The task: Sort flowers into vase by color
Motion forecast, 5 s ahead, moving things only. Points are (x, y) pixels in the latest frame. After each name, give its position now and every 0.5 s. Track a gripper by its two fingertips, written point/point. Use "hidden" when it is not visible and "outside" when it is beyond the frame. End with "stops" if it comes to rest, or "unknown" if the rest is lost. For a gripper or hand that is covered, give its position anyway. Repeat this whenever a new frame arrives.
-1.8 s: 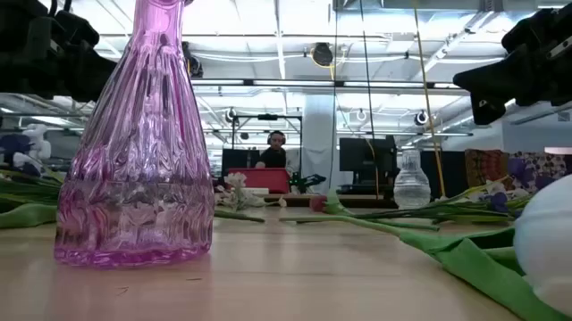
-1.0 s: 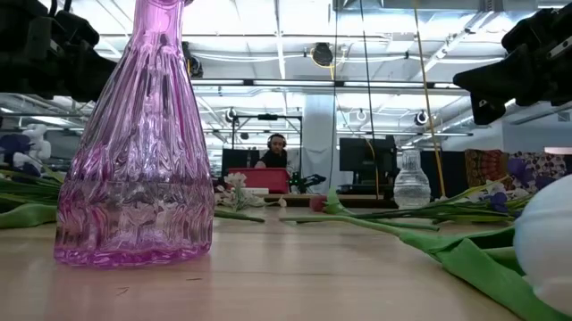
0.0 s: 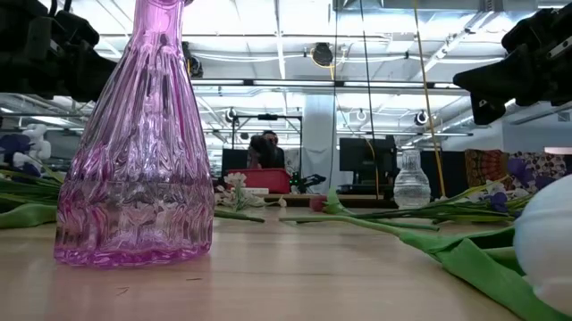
white flower bunch: (467, 202) (467, 202) (467, 202) (467, 202) (467, 202) (467, 202) (468, 201) (471, 199) (464, 181) (455, 117) (439, 60)
purple flower bunch: (465, 206) (465, 206) (465, 206) (465, 206) (465, 206) (465, 206) (465, 205) (465, 205) (478, 198) (495, 182) (487, 194)
robot's right gripper: (454, 82)/(454, 82) (448, 82)/(448, 82) (403, 47)/(403, 47) (406, 51)/(406, 51) (459, 105)/(471, 105) (454, 171)/(494, 172) (448, 198)/(498, 205) (467, 223)/(502, 226) (474, 201)/(476, 201) (455, 129)/(455, 129) (432, 54)/(433, 54)

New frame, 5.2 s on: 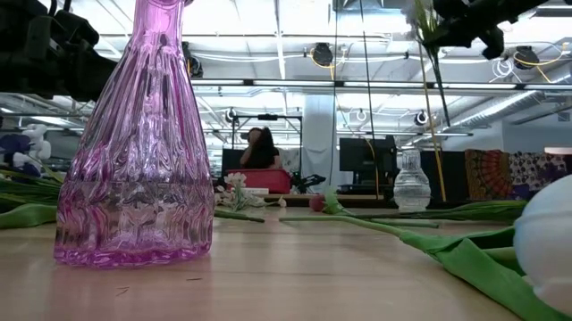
white flower bunch: (431, 45) (414, 43) (401, 60) (398, 72) (402, 89) (405, 104) (410, 114) (410, 121) (410, 126) stops
robot's right gripper: (423, 44)/(424, 44) (405, 44)/(406, 44) (396, 58)/(396, 58) (392, 70)/(392, 70) (397, 95)/(397, 95) (397, 113)/(402, 116) (420, 109)/(428, 115) (468, 103)/(475, 108) (464, 107)/(464, 107) (424, 125)/(424, 125) (450, 125)/(450, 125)

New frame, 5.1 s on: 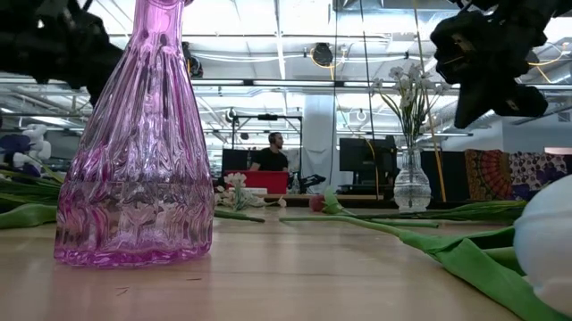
dark magenta flower: hidden hidden hidden hidden hidden hidden hidden hidden hidden (183, 123) (198, 61)
leafy violet flower bunch: (89, 190) (89, 190) (89, 190) (89, 190) (89, 190) (89, 190) (89, 190) (89, 190) (97, 191) (105, 193) (107, 193)
robot's left gripper: (155, 81)/(151, 69) (201, 80)/(208, 70) (165, 136)/(181, 133) (159, 163)/(174, 163) (163, 193)/(178, 193) (166, 211)/(182, 212) (138, 186)/(154, 189) (134, 195)/(151, 198) (138, 210)/(146, 212) (190, 150)/(191, 150) (213, 66)/(213, 65)
robot's right gripper: (458, 128)/(458, 128) (486, 125)/(486, 125) (487, 122)/(487, 122) (487, 122)/(487, 122) (491, 120)/(491, 120) (489, 119)/(489, 119) (474, 112)/(474, 112) (470, 110)/(470, 110) (463, 106)/(463, 106) (447, 115)/(447, 115) (411, 124)/(411, 124)

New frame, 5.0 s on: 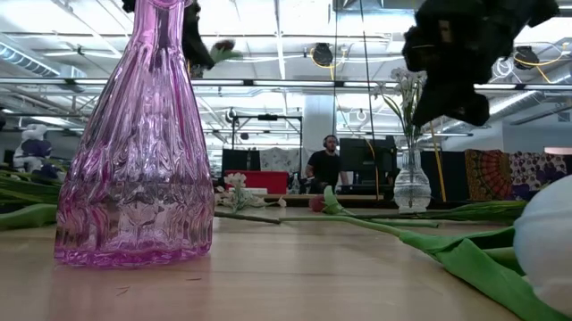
dark magenta flower: (198, 61) (196, 14) hidden hidden hidden hidden (170, 13) (164, 27) (159, 40) (160, 54) (162, 68)
robot's left gripper: (213, 66)/(213, 65) outside outside outside outside outside outside outside outside outside (136, 63)/(117, 41)
robot's right gripper: (411, 124)/(411, 124) (402, 147)/(402, 147) (470, 119)/(470, 119) (526, 116)/(526, 116) (511, 133)/(511, 133) (509, 133)/(509, 133) (505, 133)/(505, 133) (505, 133)/(505, 133) (509, 136)/(509, 136) (505, 137)/(505, 137) (426, 121)/(426, 121)

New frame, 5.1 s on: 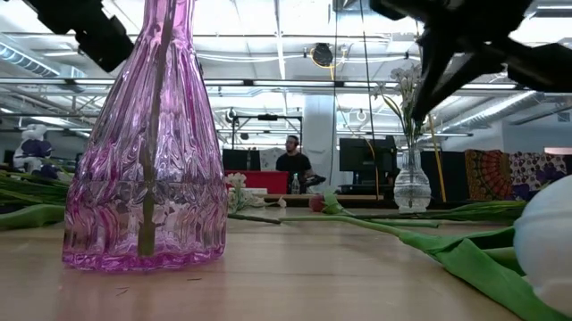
purple flower bunch: (478, 208) (478, 208) (478, 208) (478, 208) (470, 211) (424, 205) (406, 200) (404, 202) (407, 208) (368, 145) (373, 49)
pink tulip: (362, 214) (362, 214) (362, 214) (362, 214) (362, 214) (371, 215) (372, 216) (372, 217) (372, 217) (343, 211) (340, 213)
robot's left gripper: (135, 56)/(117, 36) (128, 39)/(107, 22) (119, 34)/(92, 14) (118, 34)/(92, 15) (117, 35)/(91, 15) (116, 38)/(90, 19) (122, 44)/(103, 22) (122, 45)/(105, 22) (123, 47)/(107, 23) (128, 50)/(115, 29) (134, 52)/(121, 34)
robot's right gripper: (412, 118)/(412, 118) (417, 151)/(418, 151) (413, 195)/(446, 199) (395, 201)/(430, 207) (407, 230)/(445, 234) (431, 224)/(433, 224) (445, 203)/(449, 202) (425, 202)/(443, 199) (436, 238)/(452, 236) (410, 148)/(410, 148) (370, 5)/(370, 5)

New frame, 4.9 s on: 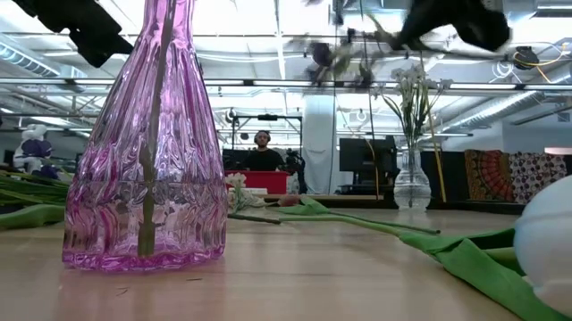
purple flower bunch: (373, 49) hidden hidden hidden (182, 3) (182, 7) (180, 18) (178, 28) (178, 37) (177, 45) (177, 45)
robot's left gripper: (134, 52)/(121, 34) (134, 52)/(121, 33) (134, 52)/(121, 34) (135, 52)/(120, 36) (134, 51)/(119, 35) (134, 51)/(119, 35) (134, 51)/(119, 35) (134, 52)/(119, 37) (138, 63)/(125, 49) (147, 87)/(142, 75) (170, 121)/(177, 115)
robot's right gripper: (393, 45)/(394, 46) outside outside outside outside outside outside outside outside (357, 62)/(362, 66) (447, 120)/(452, 120)

